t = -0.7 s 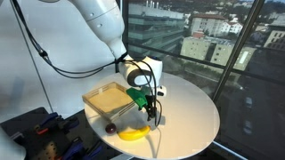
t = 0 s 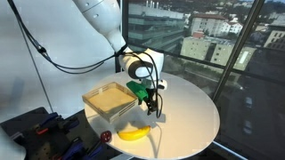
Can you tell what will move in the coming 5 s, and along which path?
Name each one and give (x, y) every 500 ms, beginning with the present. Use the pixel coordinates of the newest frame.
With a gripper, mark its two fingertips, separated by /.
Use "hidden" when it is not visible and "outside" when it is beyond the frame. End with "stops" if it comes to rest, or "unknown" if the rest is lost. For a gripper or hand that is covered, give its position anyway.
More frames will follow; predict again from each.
gripper: (148, 114)/(140, 105) (146, 108)/(138, 99) (144, 101)/(136, 93) (143, 95)/(135, 88) (142, 91)/(133, 85) (138, 86)/(129, 80) (134, 81)/(125, 75) (129, 78)/(120, 72) (126, 75)/(116, 70) (122, 73)/(112, 68) (116, 71)/(106, 66)

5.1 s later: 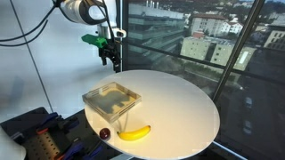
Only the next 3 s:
gripper: (115, 71)/(105, 66) (107, 69)/(97, 64) (102, 68)/(92, 63) (99, 68)/(89, 63) stops

